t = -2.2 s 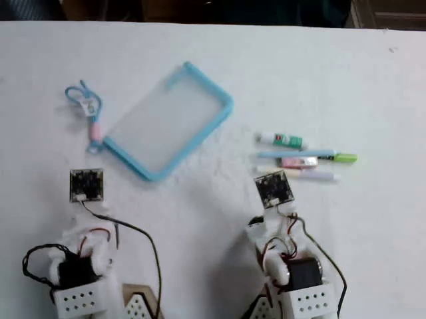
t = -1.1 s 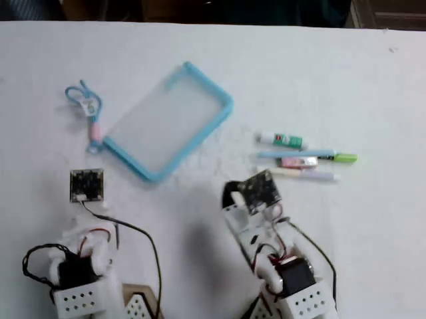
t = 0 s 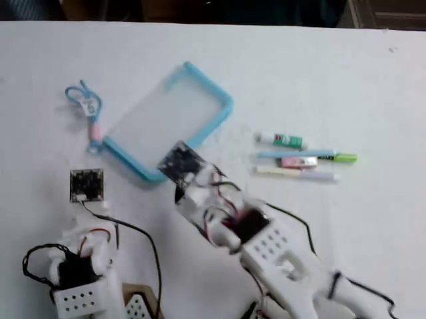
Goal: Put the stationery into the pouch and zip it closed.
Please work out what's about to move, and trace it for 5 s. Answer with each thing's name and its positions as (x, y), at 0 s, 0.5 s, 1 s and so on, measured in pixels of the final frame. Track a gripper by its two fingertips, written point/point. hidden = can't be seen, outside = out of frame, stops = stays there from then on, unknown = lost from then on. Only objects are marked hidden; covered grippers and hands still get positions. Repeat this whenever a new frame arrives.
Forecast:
right gripper: (179, 185)/(199, 167) (179, 190)/(199, 169) (176, 195)/(194, 173) (164, 190)/(174, 160) (158, 184)/(166, 153) (164, 184)/(175, 156) (166, 179)/(176, 150) (157, 171)/(163, 143) (174, 178)/(181, 151) (186, 173)/(193, 150) (184, 165)/(190, 143)

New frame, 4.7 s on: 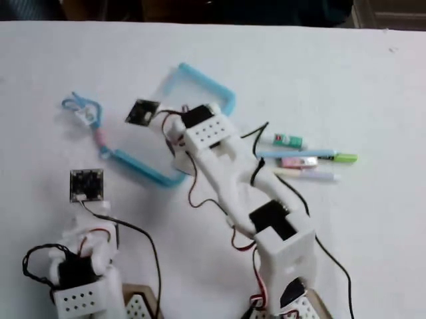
right gripper: (186, 168)/(192, 146) (182, 162)/(189, 142) (176, 154)/(183, 136) (172, 151)/(180, 132) (175, 154)/(183, 136) (175, 150)/(183, 132) (161, 141)/(170, 122) (156, 142)/(164, 122) (174, 162)/(182, 144) (200, 189)/(208, 170) (197, 182)/(208, 163)

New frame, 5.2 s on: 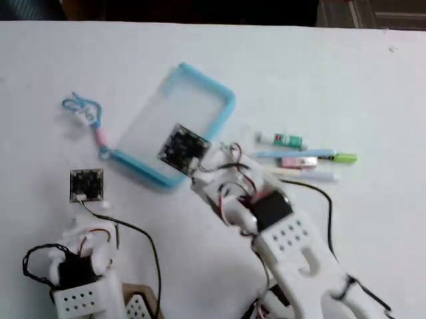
right gripper: (196, 179)/(208, 160) (184, 166)/(196, 146) (173, 152)/(184, 132) (168, 147)/(178, 127) (182, 162)/(191, 143) (196, 180)/(205, 161) (206, 197)/(216, 178) (195, 181)/(205, 163) (190, 175)/(200, 157) (177, 154)/(187, 135) (175, 149)/(184, 130)

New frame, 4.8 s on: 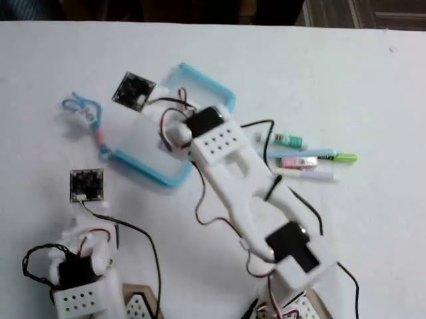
right gripper: (168, 140)/(178, 121) (184, 162)/(192, 144) (199, 178)/(207, 159) (216, 198)/(224, 180) (219, 207)/(228, 188) (218, 206)/(227, 187) (217, 205)/(226, 186) (210, 194)/(220, 176) (200, 177)/(211, 160) (176, 161)/(187, 143) (153, 175)/(161, 154)

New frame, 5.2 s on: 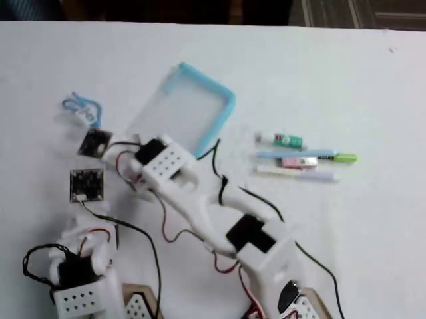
translucent pouch with blue zipper: (176, 126) (176, 124) (178, 125) (179, 126) (180, 127) (180, 127) (179, 124) (161, 120) (144, 136) (154, 144) (159, 144)
left gripper: (94, 217)/(87, 217) (94, 217)/(87, 217) outside outside outside outside outside outside (15, 177)/(1, 177) (61, 139)/(20, 150) (104, 116)/(60, 128)
right gripper: (148, 187)/(155, 165) (188, 162)/(196, 145) (159, 161)/(168, 144) (129, 160)/(141, 144) (100, 159)/(113, 144) (110, 163)/(117, 156) (108, 146)/(113, 141) (95, 106)/(101, 101) (114, 82)/(121, 77) (137, 78)/(145, 74) (146, 74)/(154, 70)

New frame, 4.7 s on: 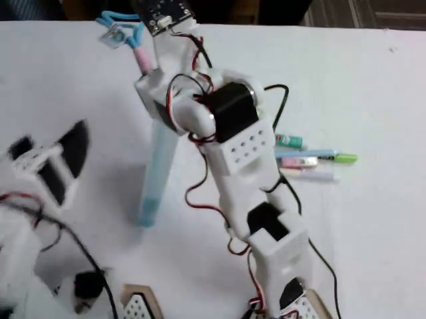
translucent pouch with blue zipper: (160, 146) (159, 143) (159, 139) (150, 133) (136, 126) (122, 119) (141, 118) (138, 133) (132, 136) stops
left gripper: (85, 120)/(29, 136) (118, 113)/(81, 123) (151, 106)/(132, 109) (148, 108)/(137, 107) (121, 116)/(110, 114) (95, 124)/(83, 120) (44, 133)/(31, 134) (66, 142)/(41, 152) (116, 119)/(76, 138) (125, 119)/(94, 132) (133, 118)/(113, 127)
right gripper: (147, 79)/(154, 74) (145, 71)/(153, 67) (144, 62)/(152, 59) (142, 57)/(150, 54) (139, 52)/(148, 50) (136, 48)/(145, 46) (123, 58)/(132, 54) (124, 90)/(132, 86) (116, 87)/(124, 84) (120, 84)/(129, 81) (125, 80)/(133, 78)

